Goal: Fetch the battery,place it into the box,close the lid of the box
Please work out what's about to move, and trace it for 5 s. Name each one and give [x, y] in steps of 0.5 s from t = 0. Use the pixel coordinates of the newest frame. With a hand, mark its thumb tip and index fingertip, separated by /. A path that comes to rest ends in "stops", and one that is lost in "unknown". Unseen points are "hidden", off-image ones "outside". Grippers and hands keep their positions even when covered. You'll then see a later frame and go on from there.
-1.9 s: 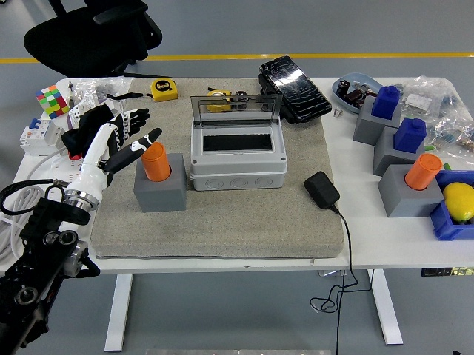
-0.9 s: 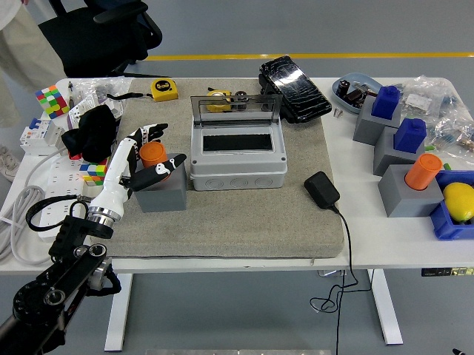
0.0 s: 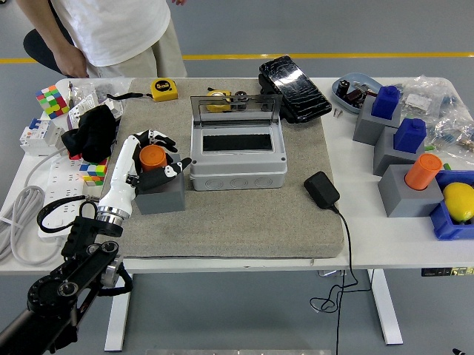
orange cylindrical battery: [156, 164] [156, 163] [204, 139] [252, 130] [241, 126] [239, 129] [234, 139] [233, 143] [233, 143] [233, 143] [242, 143]
left robot hand: [190, 160]/[175, 144] [186, 146]/[176, 155] [232, 143]/[223, 138] [278, 143]/[272, 129] [261, 144]/[259, 124] [256, 150]/[258, 126] [269, 154]/[274, 113] [284, 157]/[287, 115] [265, 157]/[262, 121] [231, 165]/[224, 130] [252, 174]/[247, 138]
human hand on the left: [84, 75]/[79, 80] [113, 63]/[111, 70] [146, 44]/[144, 49] [147, 43]/[141, 49] [147, 42]/[143, 48] [146, 45]/[142, 51] [146, 47]/[143, 53] stops
human hand on the right: [174, 1]/[182, 4] [259, 50]/[271, 67] [260, 95]/[281, 118] [261, 112]/[285, 139] stops

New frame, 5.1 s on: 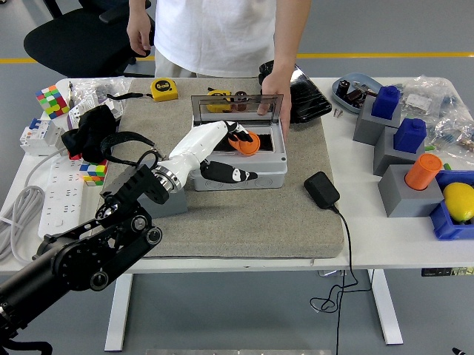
orange cylindrical battery: [244, 143] [261, 142] [261, 141] [261, 141] [261, 141] [261, 140] [261, 139] [261, 139] [261, 140] [257, 140] [241, 141]
left robot hand: [256, 176]/[251, 140] [294, 182]/[290, 146] [302, 175]/[298, 138] [305, 181]/[301, 142] [296, 183]/[292, 141] [286, 182]/[282, 139] [275, 178]/[270, 137] [290, 170]/[285, 125] [295, 171]/[291, 128] [291, 177]/[288, 135] [287, 172]/[283, 129]

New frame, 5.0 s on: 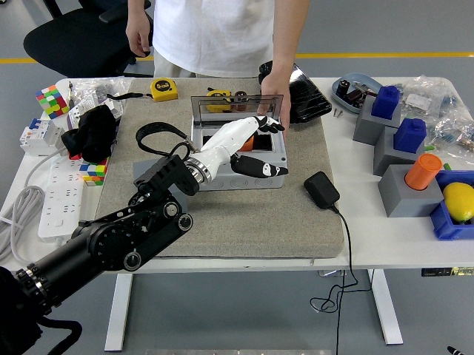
transparent box lid: [236, 109] [236, 109] [236, 110] [236, 113] [237, 125] [237, 136] stops
left robot hand: [287, 172]/[283, 129] [278, 115]/[270, 71] [265, 127]/[257, 84] [271, 145]/[264, 102] [261, 164]/[254, 122] [249, 153]/[239, 114] [196, 105]/[179, 74] [132, 83]/[113, 63] [109, 77]/[94, 64] [101, 75]/[94, 74] [97, 76]/[98, 81]
human hand on the left: [148, 50]/[144, 56] [149, 50]/[145, 55] [149, 50]/[145, 56] [148, 50]/[145, 56] [152, 45]/[148, 51] [142, 34]/[139, 39] [77, 31]/[73, 37] [15, 35]/[6, 43] outside outside outside
human hand on the right: [261, 112]/[285, 139] [261, 112]/[285, 139] [261, 112]/[285, 139] [261, 112]/[285, 139] [260, 113]/[284, 139] [256, 104]/[280, 124] [251, 89]/[274, 101] outside outside outside outside

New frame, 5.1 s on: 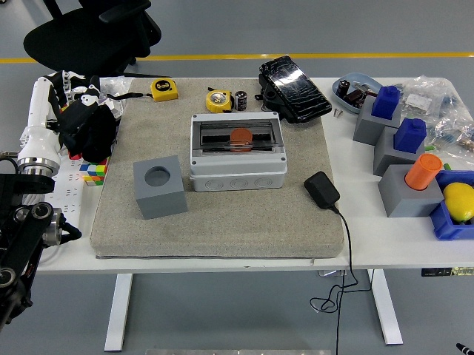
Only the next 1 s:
left robot hand: [96, 77]/[98, 82] [118, 90]/[106, 82] [107, 78]/[104, 75]

